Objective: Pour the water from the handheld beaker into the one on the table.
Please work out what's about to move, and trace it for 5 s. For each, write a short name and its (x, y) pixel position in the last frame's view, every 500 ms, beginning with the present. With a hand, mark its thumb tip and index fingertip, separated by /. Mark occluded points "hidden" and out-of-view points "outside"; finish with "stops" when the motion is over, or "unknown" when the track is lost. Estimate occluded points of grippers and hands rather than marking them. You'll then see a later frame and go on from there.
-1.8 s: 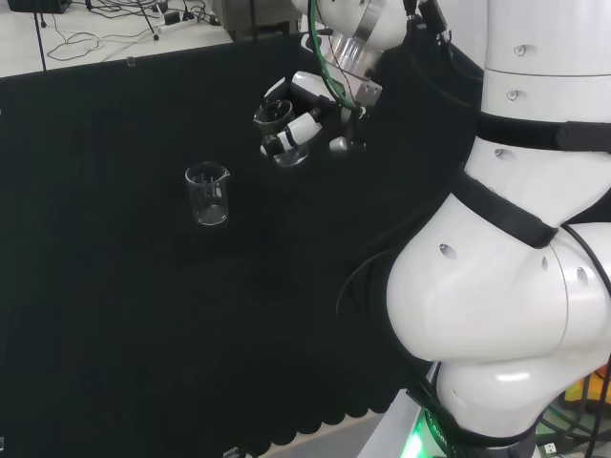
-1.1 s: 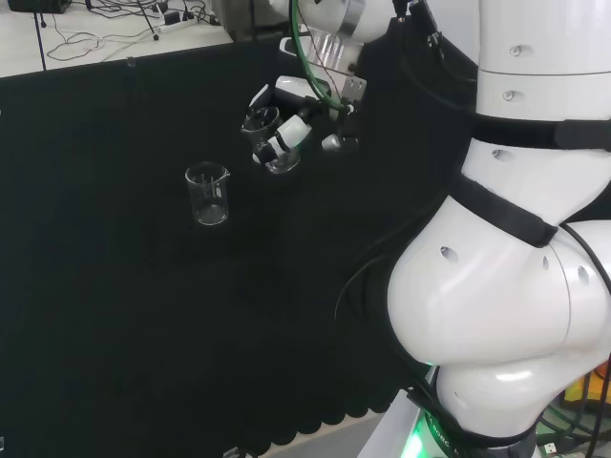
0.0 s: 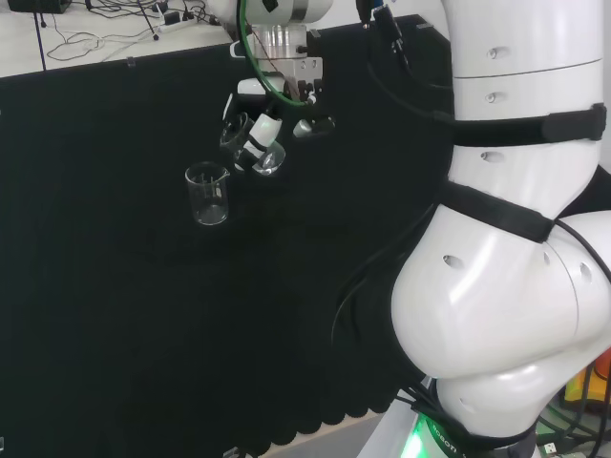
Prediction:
clear glass beaker: (252, 145) (251, 149) (249, 151) (246, 151) (244, 151) stops
white robot hand: (239, 167)/(225, 123) (239, 171)/(223, 128) (238, 173)/(219, 132) (235, 173)/(215, 135) (234, 175)/(212, 137) (232, 176)/(210, 138) (233, 176)/(210, 140) (232, 175)/(209, 141) (231, 175)/(208, 142) stops

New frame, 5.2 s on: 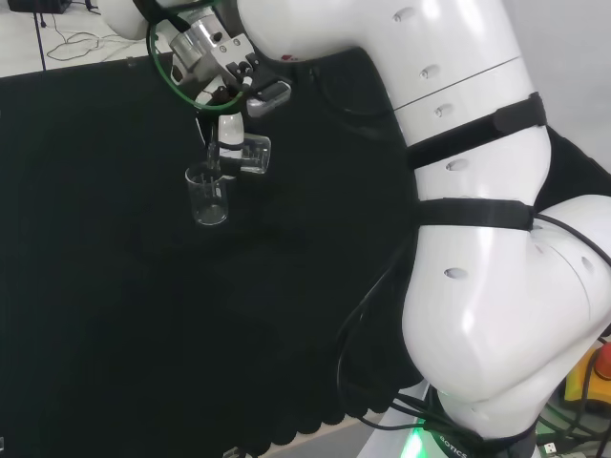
clear glass beaker: (239, 151) (237, 151) (238, 150) (236, 145) (234, 142) (235, 140) (235, 141) (234, 141) (231, 140) (229, 142) (227, 143)
white robot hand: (229, 177)/(206, 146) (228, 177)/(205, 148) (228, 176)/(205, 146) (226, 172)/(203, 143) (225, 169)/(203, 140) (226, 167)/(203, 139) (227, 168)/(204, 140) (226, 168)/(203, 140) (223, 167)/(200, 140) (221, 169)/(198, 142) (218, 170)/(196, 143)

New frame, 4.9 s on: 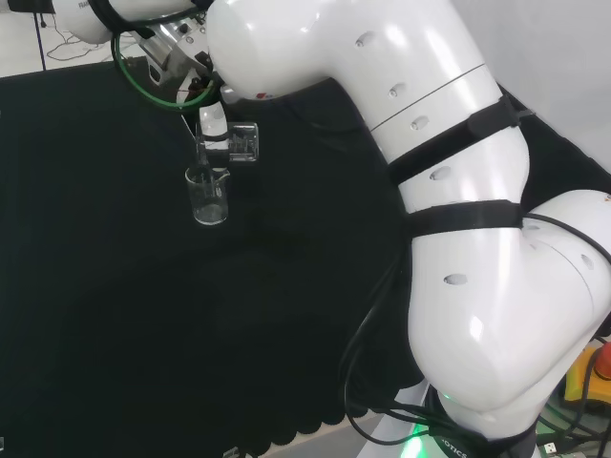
clear glass beaker: (227, 143) (224, 144) (223, 143) (224, 142) (224, 142) (225, 142) (226, 141) (227, 138) (229, 136) (231, 136) (234, 132)
white robot hand: (219, 170)/(197, 143) (216, 170)/(194, 145) (215, 170)/(193, 145) (216, 169)/(193, 144) (217, 169)/(194, 143) (218, 169)/(195, 143) (218, 168)/(195, 142) (220, 166)/(196, 138) (221, 164)/(198, 135) (222, 164)/(199, 135) (225, 161)/(200, 128)

